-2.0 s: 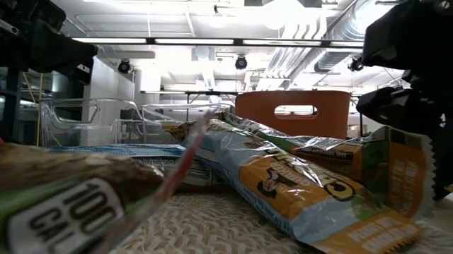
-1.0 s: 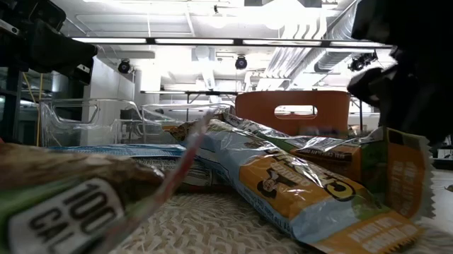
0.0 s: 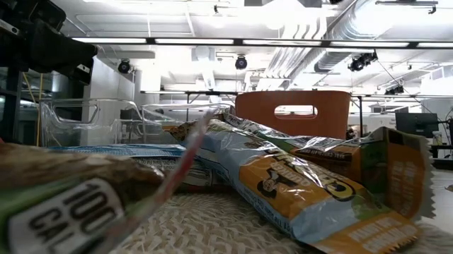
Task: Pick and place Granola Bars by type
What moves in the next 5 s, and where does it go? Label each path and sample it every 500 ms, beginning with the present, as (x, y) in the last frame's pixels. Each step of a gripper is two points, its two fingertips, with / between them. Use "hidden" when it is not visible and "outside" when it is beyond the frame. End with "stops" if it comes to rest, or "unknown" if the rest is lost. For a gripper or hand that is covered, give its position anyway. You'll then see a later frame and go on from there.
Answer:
blue granola bar: hidden (273, 29) (279, 61) (279, 73) (276, 71) (275, 67) (282, 68) hidden hidden hidden hidden
robot's right gripper: outside (266, 17)/(270, 25) (277, 70)/(280, 76) (272, 66)/(277, 75) (271, 64)/(277, 75) (267, 57)/(273, 69) (282, 54)/(288, 65) (293, 53)/(301, 59) (288, 72)/(296, 78) outside outside

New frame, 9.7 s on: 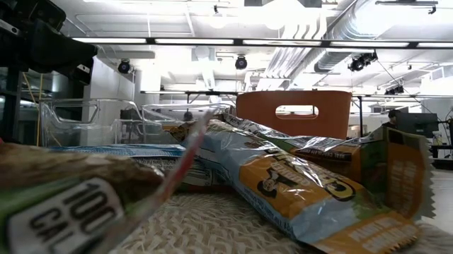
orange and light blue granola bar: hidden hidden (204, 46) (209, 75) (212, 92) (214, 108) (214, 117) hidden hidden hidden hidden
robot's right gripper: outside outside (201, 44)/(204, 51) (205, 76)/(208, 81) (211, 96)/(216, 101) (207, 90)/(216, 100) (200, 76)/(210, 88) outside outside outside outside

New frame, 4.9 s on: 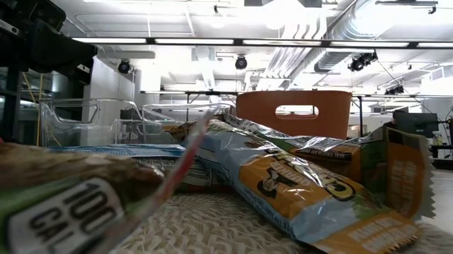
orange and green granola bar: (343, 161) (343, 161) (343, 161) (343, 161) (343, 161) (345, 162) (345, 162) (346, 160) (307, 114) hidden hidden
robot's right gripper: outside outside/(245, 31) (244, 62)/(266, 86) (243, 112)/(267, 131) (230, 117)/(254, 134) (235, 130)/(259, 144) (229, 130)/(254, 146) (239, 135)/(252, 144) (227, 106)/(236, 115) outside outside

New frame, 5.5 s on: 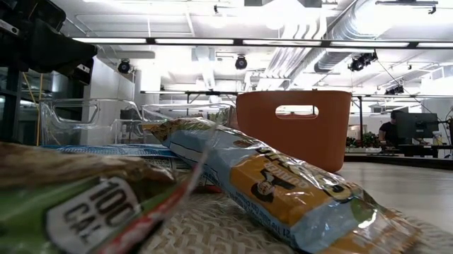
orange and green granola bar: hidden hidden (201, 92) (207, 104) (213, 114) (217, 116) (221, 119) stops
robot's right gripper: outside (202, 35)/(205, 39) (202, 82)/(206, 85) (205, 96)/(209, 99) (210, 101)/(216, 104) (207, 100)/(217, 105) (174, 10)/(178, 22) outside outside/(221, 2) outside (259, 60)/(279, 73)

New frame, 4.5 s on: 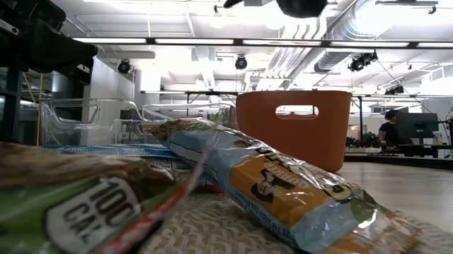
robot's right gripper: outside (259, 60)/(279, 73) (269, 124)/(299, 135) (229, 130)/(284, 150) (228, 132)/(282, 152) (228, 169)/(288, 187) (246, 176)/(285, 187) (253, 179)/(282, 186) (246, 177)/(274, 185) (245, 177)/(274, 185) (247, 177)/(264, 182)

